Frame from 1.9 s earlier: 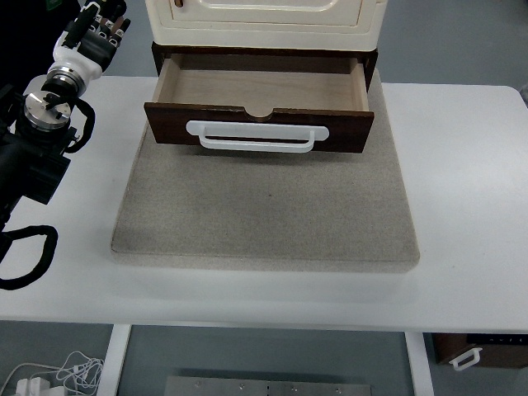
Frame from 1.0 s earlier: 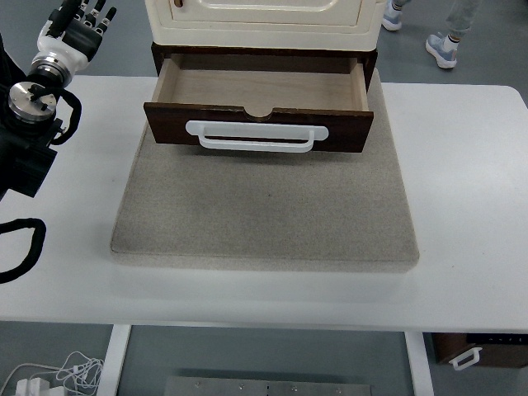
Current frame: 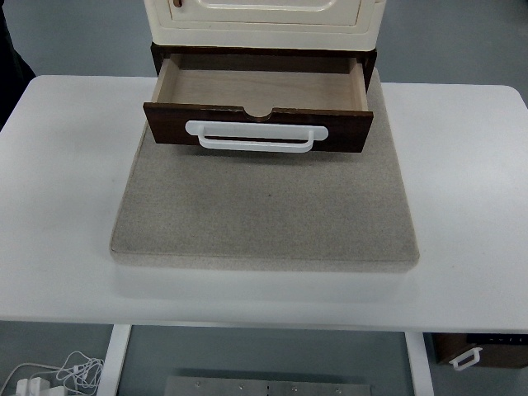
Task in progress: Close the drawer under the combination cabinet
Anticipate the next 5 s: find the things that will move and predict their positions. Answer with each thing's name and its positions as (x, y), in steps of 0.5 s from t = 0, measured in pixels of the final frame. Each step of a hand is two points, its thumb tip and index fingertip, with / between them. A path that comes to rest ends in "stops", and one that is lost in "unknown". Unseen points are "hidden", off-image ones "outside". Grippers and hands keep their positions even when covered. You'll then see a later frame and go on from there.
dark wooden drawer with white handle: (260, 105) (260, 105) (260, 105) (260, 105) (260, 105) (260, 105) (260, 105) (260, 105) (260, 105) (261, 101) (262, 93)
black and white robot hand: outside outside outside (454, 3)/(487, 0) (430, 140)/(499, 25) (360, 236)/(432, 163) (315, 270)/(377, 215) (267, 255)/(321, 210) (253, 241)/(304, 199) (250, 220)/(296, 178) (245, 198)/(287, 155)
human hand: outside outside outside outside outside (54, 40)/(63, 47) outside (0, 22)/(10, 32) outside outside (0, 4)/(2, 12)

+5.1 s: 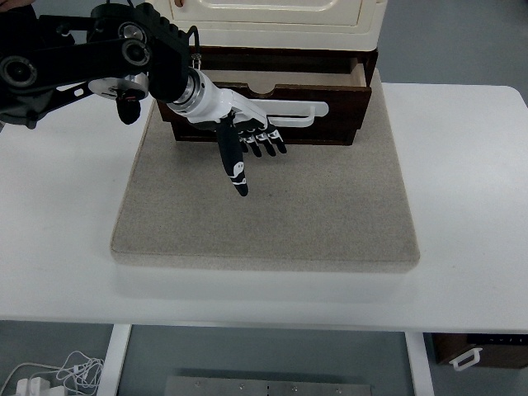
dark wooden drawer with white handle: (262, 92) (263, 86) (264, 83) stops
black and white robot hand: (244, 195)/(285, 152) (242, 168)/(277, 122) (240, 155)/(270, 106) (241, 154)/(273, 104) (297, 135)/(345, 77) (337, 78)/(387, 12) outside outside outside outside (92, 2)/(99, 0)

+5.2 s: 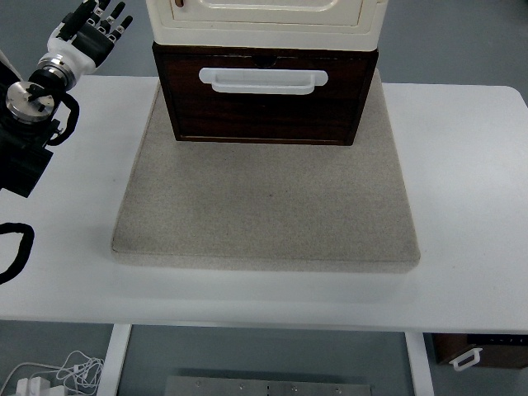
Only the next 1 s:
black and white robot hand: (92, 2)/(99, 0) (108, 4)/(115, 0) (105, 3)/(113, 0)

